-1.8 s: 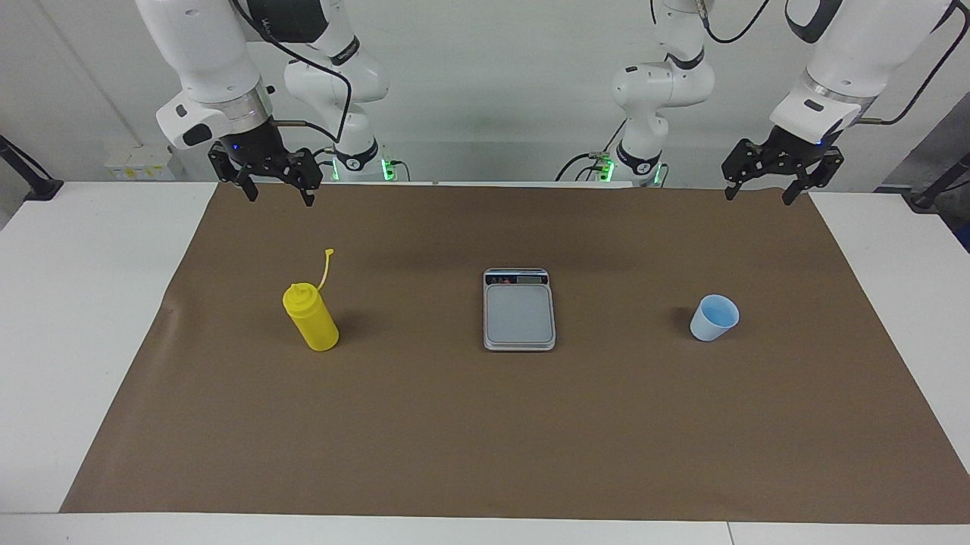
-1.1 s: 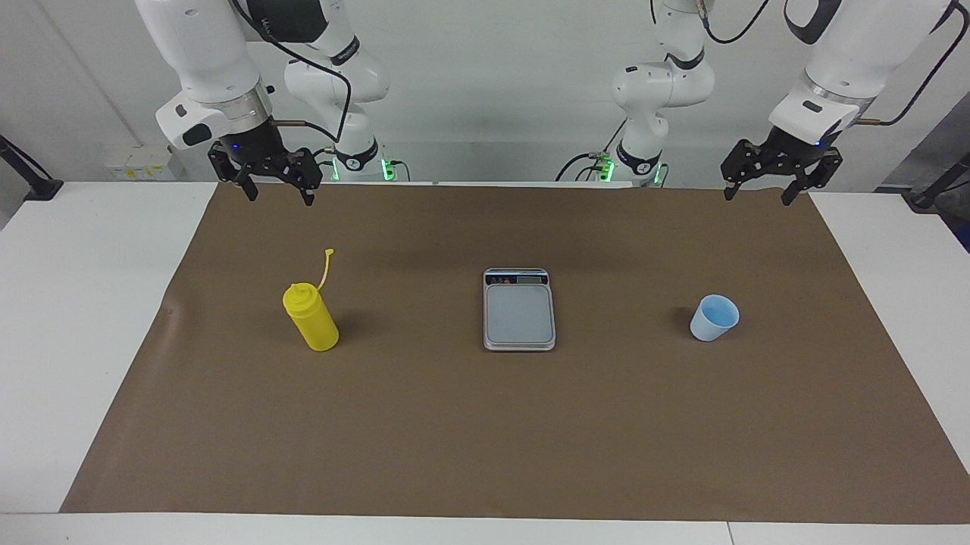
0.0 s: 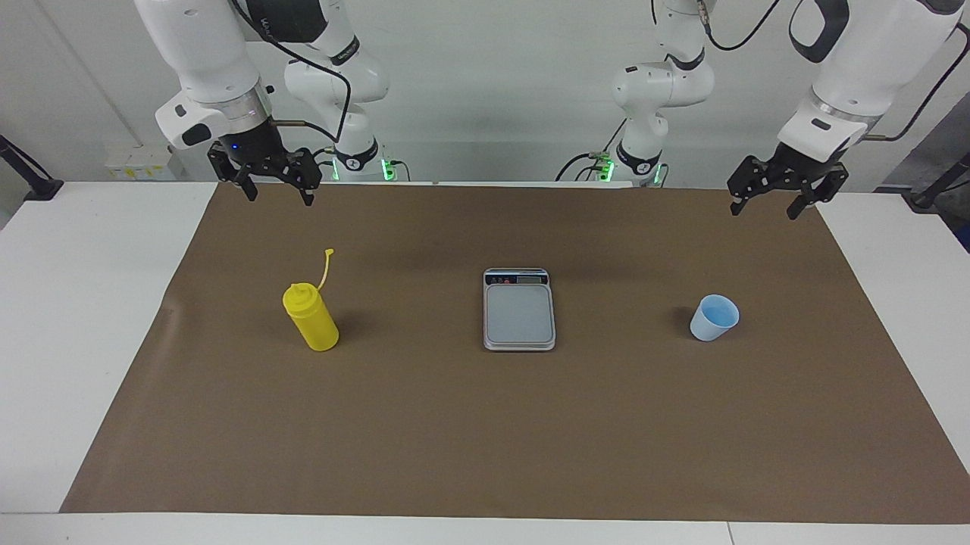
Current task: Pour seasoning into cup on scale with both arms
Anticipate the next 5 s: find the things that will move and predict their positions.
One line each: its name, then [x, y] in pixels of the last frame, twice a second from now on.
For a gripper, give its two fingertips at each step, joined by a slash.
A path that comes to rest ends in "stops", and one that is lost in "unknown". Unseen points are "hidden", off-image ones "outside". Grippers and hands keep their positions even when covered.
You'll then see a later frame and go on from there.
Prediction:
blue plastic cup: [714, 318] [714, 318] [714, 318] [714, 318] [714, 318] [716, 317] [721, 314] [660, 308] [586, 298] [535, 297] [526, 303]
robot's left gripper: [738, 210]/[791, 214] [742, 274]/[788, 274] [738, 304]/[779, 299] [725, 317]/[762, 310] [715, 321]/[751, 313] [726, 320]/[734, 318] [746, 314]/[748, 313] [678, 311]/[679, 311] [600, 299]/[601, 299] [551, 298]/[552, 298] [540, 304]/[542, 304]

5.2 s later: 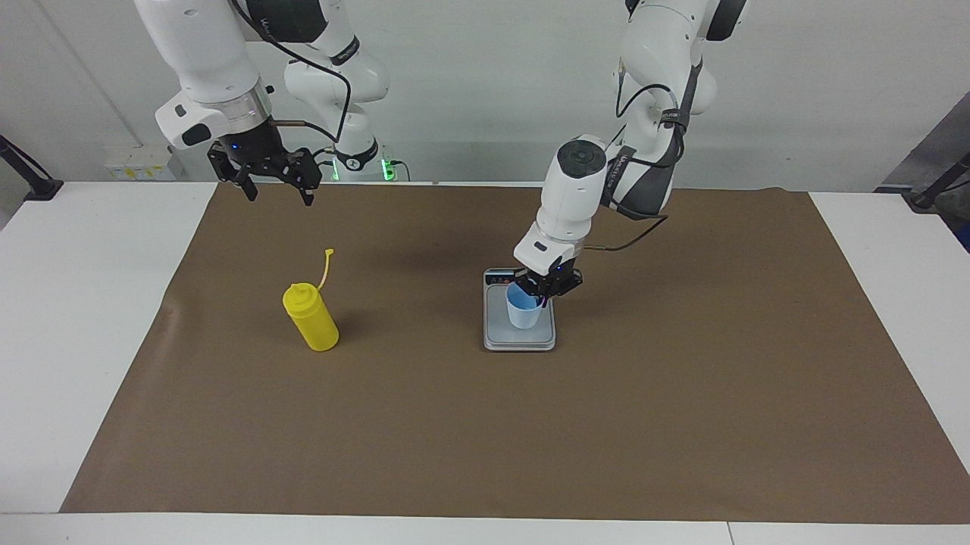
robot's left gripper: [540, 306]/[541, 306] [539, 309]/[540, 309] [539, 309]/[541, 309] [533, 311]/[546, 310] [544, 311]/[587, 308] [611, 300]/[657, 297] [688, 274]/[739, 275] [746, 232]/[799, 237] [769, 196]/[825, 201] [765, 188]/[820, 191] [764, 190]/[819, 194]
robot's right gripper: [255, 196]/[307, 202] [255, 196]/[307, 202] [255, 196]/[307, 202] [255, 196]/[307, 202] [255, 196]/[307, 202] [255, 196]/[307, 202] [253, 196]/[305, 202] [250, 197]/[303, 202] [232, 212]/[285, 207] [228, 244]/[276, 222] [243, 274]/[280, 241]

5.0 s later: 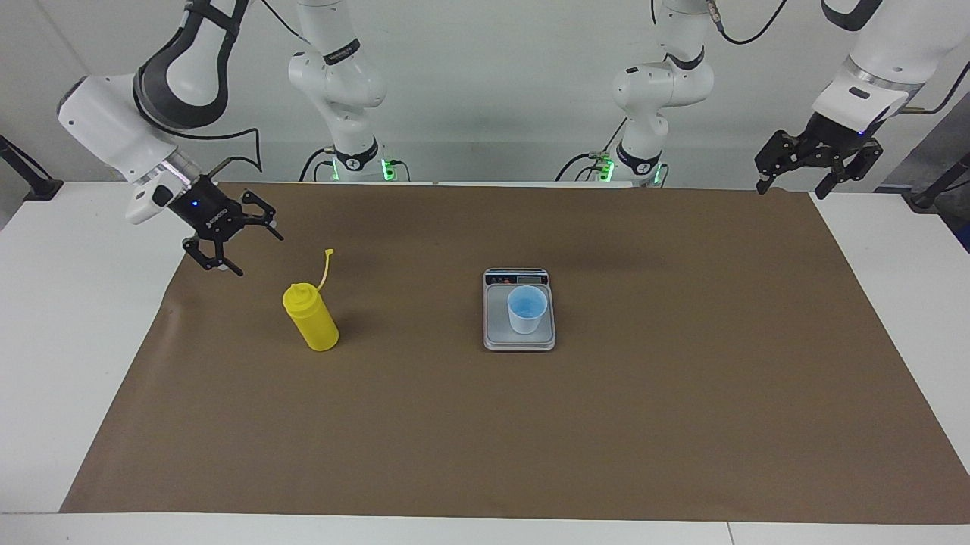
yellow squeeze bottle: [311, 316] [311, 316] [311, 316] [311, 316] [311, 316] [311, 316] [311, 316] [312, 316] [319, 318] [342, 317] [357, 308]
robot's left gripper: [764, 190]/[819, 194] [758, 195]/[812, 199] stops
robot's right gripper: [243, 273]/[280, 241] [262, 301]/[292, 267] [277, 307]/[305, 272] [289, 313]/[316, 278] [291, 321]/[319, 286] [298, 331]/[326, 297] [302, 338]/[331, 304] [311, 336]/[332, 312] [319, 338]/[335, 318] [348, 336]/[364, 315] [365, 328]/[379, 307]

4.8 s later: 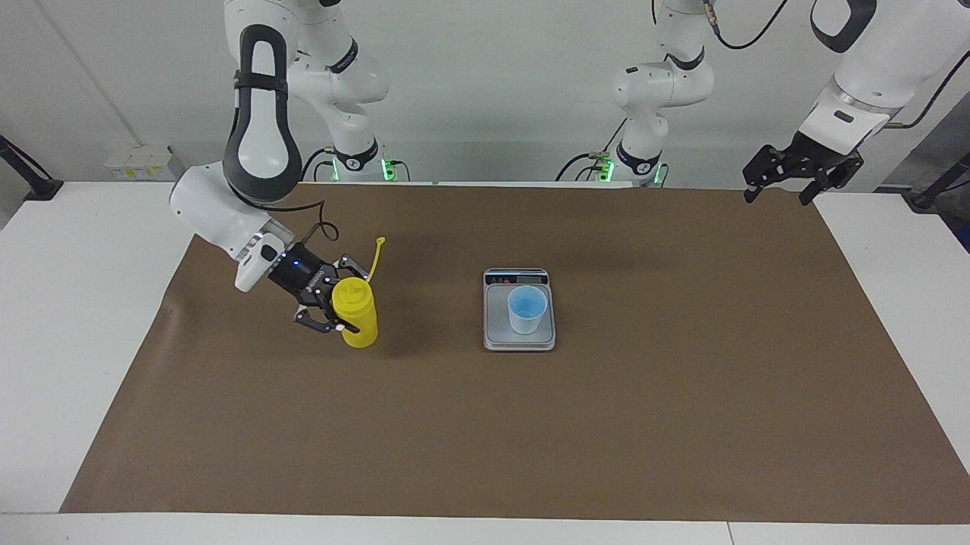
yellow squeeze bottle: [355, 310] [361, 303] [375, 293] [412, 293] [433, 301] [446, 313] [454, 318] [446, 325] [454, 323] stops
robot's right gripper: [359, 332]/[374, 310] [371, 327]/[385, 306] [370, 314]/[385, 295] [406, 312]/[418, 294] [437, 319]/[442, 302] [444, 332]/[444, 316] [454, 335]/[449, 319] [447, 342]/[438, 327] [457, 340]/[447, 325] stops

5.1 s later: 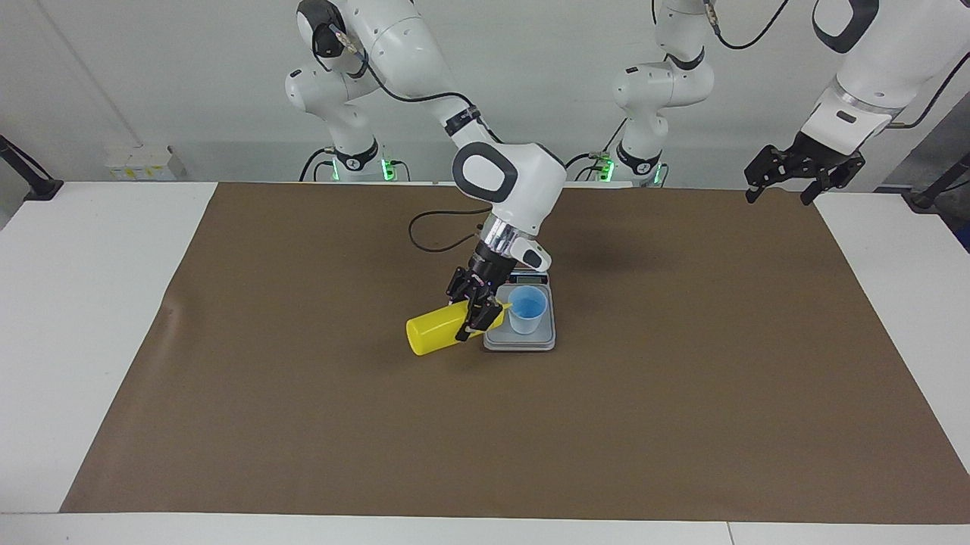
yellow squeeze bottle: [456, 324] [457, 324] [459, 324] [462, 319] [440, 308] [413, 302] [379, 311] [350, 321] [323, 327] [295, 327] [296, 324]
robot's right gripper: [459, 341]/[449, 326] [459, 341]/[451, 326] [460, 341]/[452, 326] [465, 337]/[458, 323] [438, 327]/[440, 310] [414, 320]/[423, 303] [374, 332]/[391, 314] [344, 345]/[368, 331] [317, 345]/[341, 336] [287, 344]/[312, 336] [287, 342]/[314, 333]

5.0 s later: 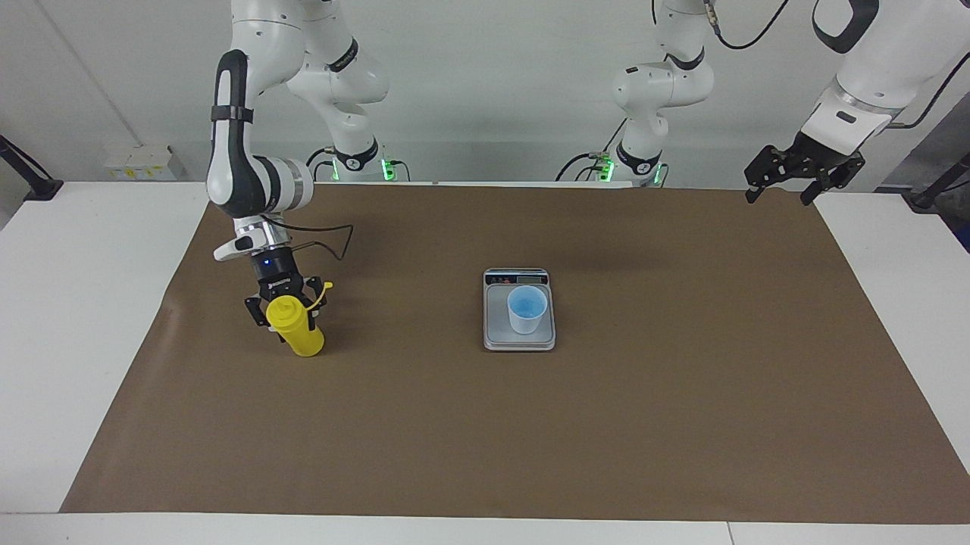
robot's right gripper: [287, 342]/[314, 333] [275, 336]/[318, 321] [268, 326]/[312, 314] [266, 320]/[312, 307] [280, 311]/[322, 296] [273, 311]/[311, 293] [257, 310]/[289, 289] [227, 317]/[259, 291] [190, 318]/[234, 285] [213, 301]/[267, 278] [233, 251]/[292, 241]

